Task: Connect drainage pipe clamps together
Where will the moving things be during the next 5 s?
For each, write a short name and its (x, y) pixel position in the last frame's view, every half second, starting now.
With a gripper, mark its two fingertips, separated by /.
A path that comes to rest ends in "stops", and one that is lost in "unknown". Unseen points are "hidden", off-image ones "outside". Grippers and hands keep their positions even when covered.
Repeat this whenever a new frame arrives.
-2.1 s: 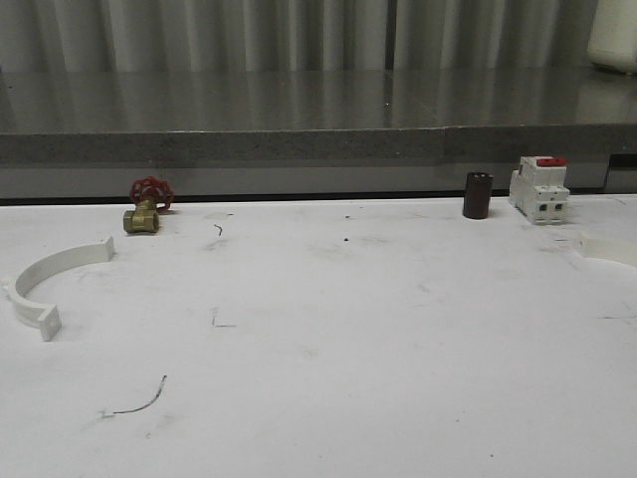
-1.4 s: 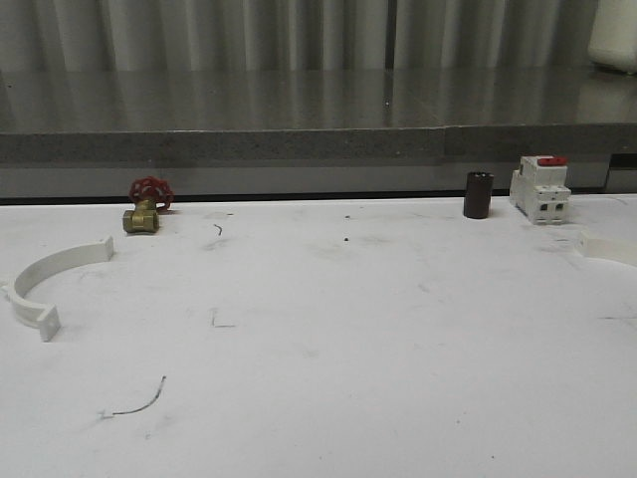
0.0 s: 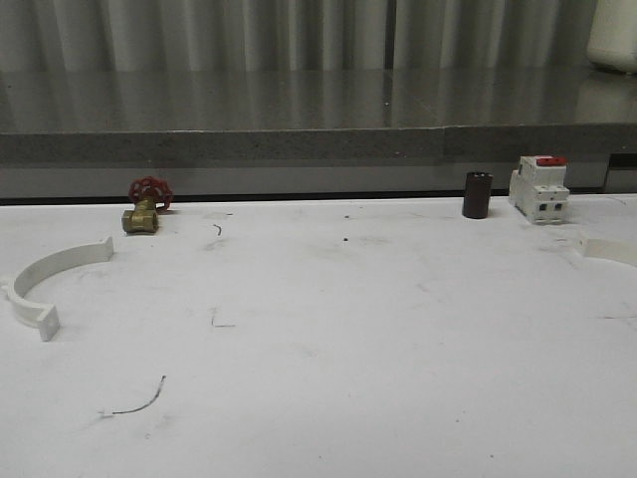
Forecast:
white half-ring pipe clamp: (54, 286) (54, 286) (54, 286) (56, 285) (71, 278) (97, 261) (237, 211) (274, 240) (312, 269) (327, 288) (327, 288)
robot's left gripper: outside outside outside/(8, 248) (4, 286)/(49, 291) (20, 289)/(36, 291) (49, 269)/(63, 270) (207, 208)/(223, 209) (287, 274)/(302, 274) (287, 281)/(302, 281) (281, 282)/(312, 281) (279, 182)/(312, 185)

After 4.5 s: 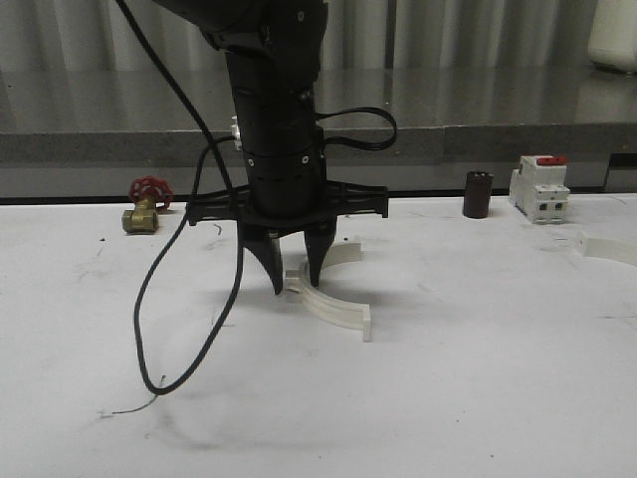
white half-ring pipe clamp: (633, 271) (633, 271) (633, 271) (633, 271) (633, 271) (633, 271) (633, 271) (633, 271) (633, 271) (631, 273) (592, 216)
robot's left gripper: (281, 282)/(310, 281) (280, 202)/(312, 204) (147, 3)/(176, 10) outside outside stops

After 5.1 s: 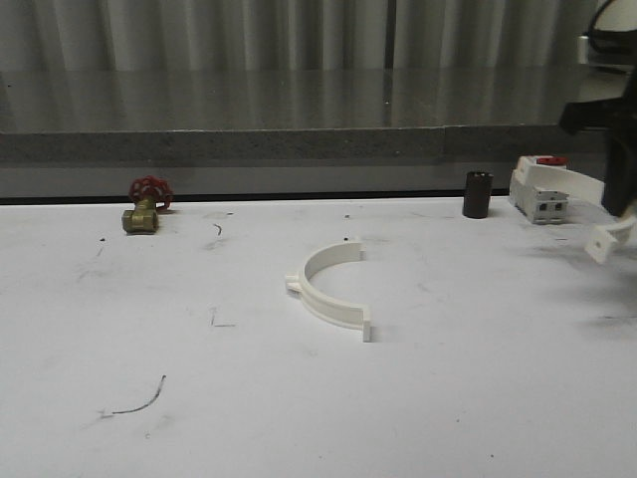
white half-ring pipe clamp: (587, 208) (453, 197) (421, 250) (415, 272) (411, 277) (406, 281) (405, 282) (404, 288) stops
robot's right gripper: (622, 211)/outside (456, 176)/(482, 179) (444, 259)/(469, 261) (437, 269)/(462, 271) (430, 281)/(454, 283) (427, 280)/(452, 283) (426, 282)/(451, 285) (423, 283)/(453, 287) (420, 282)/(450, 287) (430, 243)/(460, 245) (557, 44)/(588, 42)

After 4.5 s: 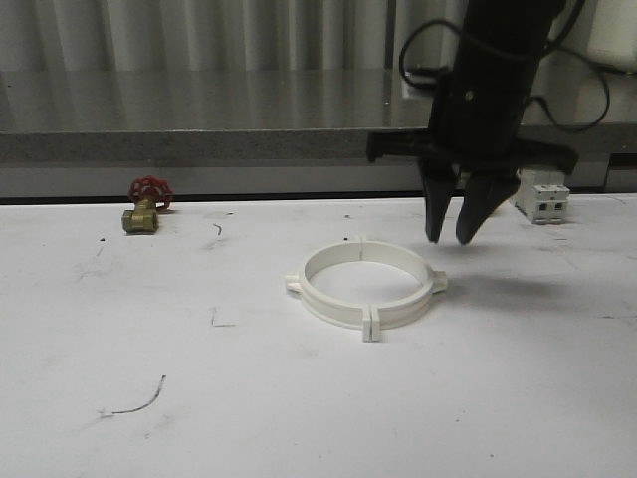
robot's right gripper: (431, 240)/(461, 242) (562, 42)/(593, 41) outside stops

